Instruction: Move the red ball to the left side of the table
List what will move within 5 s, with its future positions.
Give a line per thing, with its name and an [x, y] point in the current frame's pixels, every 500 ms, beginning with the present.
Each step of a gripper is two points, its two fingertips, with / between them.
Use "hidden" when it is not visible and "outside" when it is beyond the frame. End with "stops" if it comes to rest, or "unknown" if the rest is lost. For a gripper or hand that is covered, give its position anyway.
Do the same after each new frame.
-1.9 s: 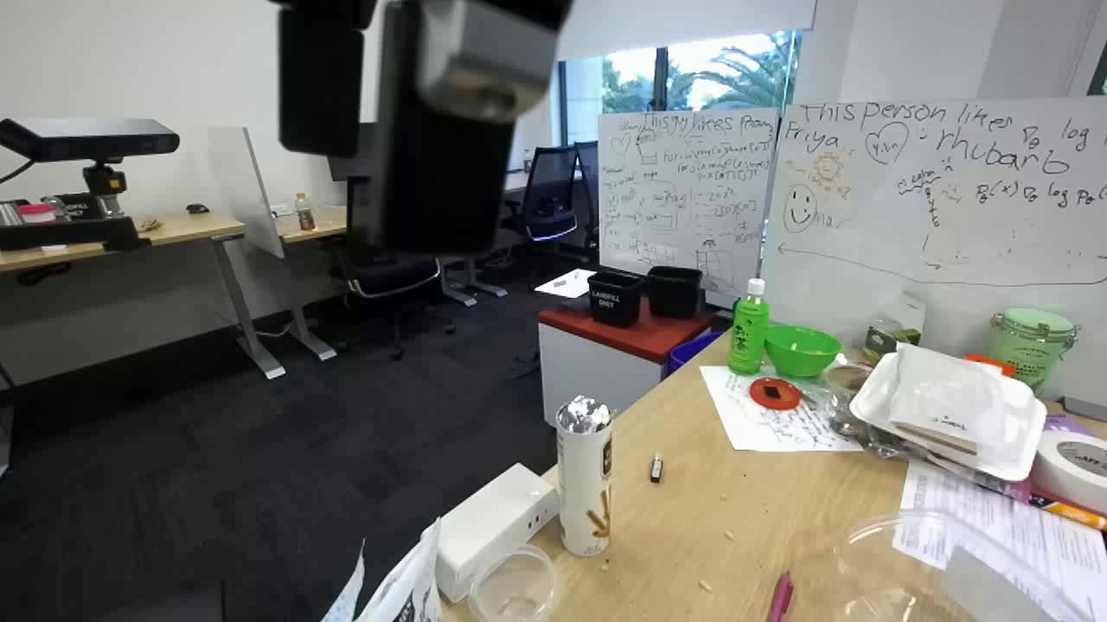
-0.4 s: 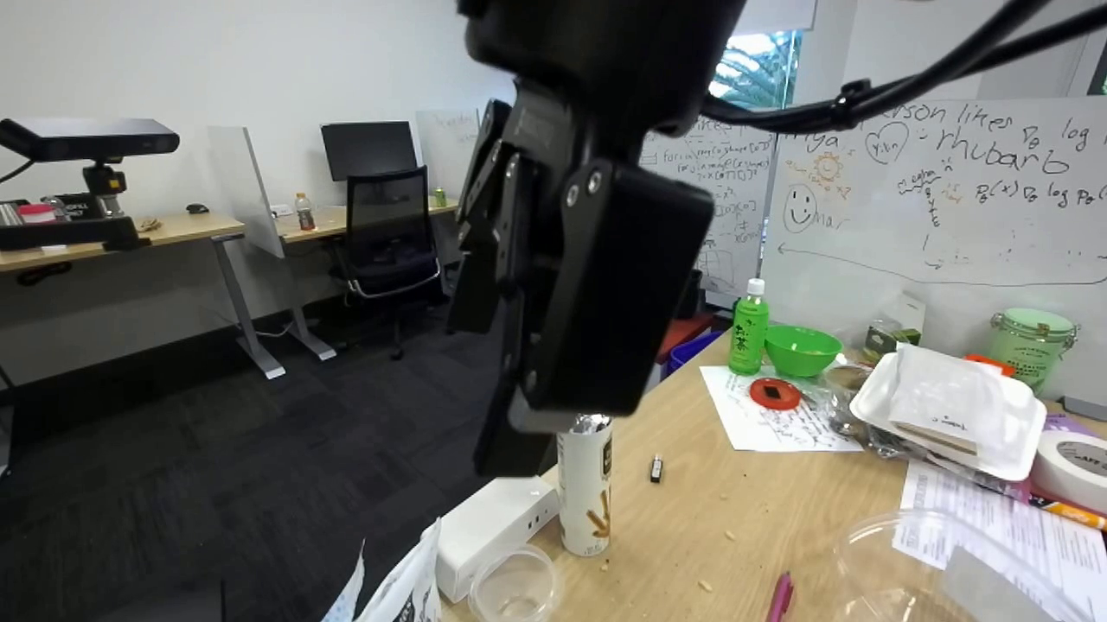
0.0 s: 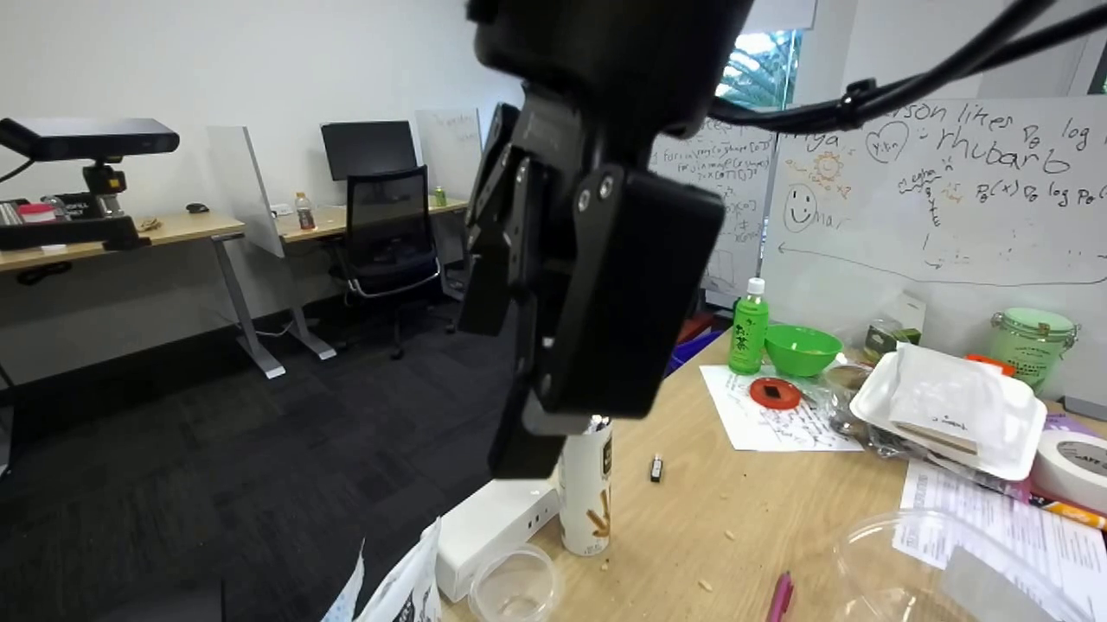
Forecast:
black robot gripper: [479, 328]/[521, 472] [566, 441]/[598, 565] [580, 460]/[611, 581] [575, 520]/[605, 611] [574, 545]/[602, 620] [574, 553]/[600, 620] outside outside outside outside outside

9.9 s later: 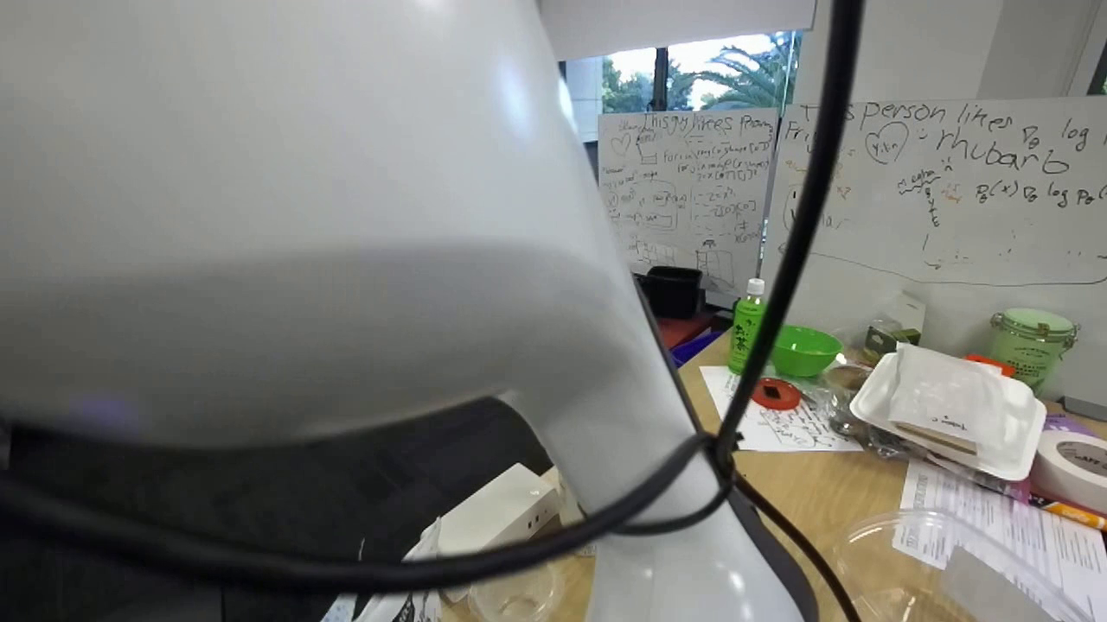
red ball: hidden hidden hidden hidden hidden hidden [636, 541] [654, 549] [662, 584] [665, 596] [666, 603]
black robot gripper: outside outside outside outside [617, 571]/[607, 614] [621, 559]/[609, 604] [637, 522]/[623, 566] [652, 531]/[643, 570] [660, 567]/[650, 605] [664, 578]/[653, 614] [672, 580]/[655, 619]

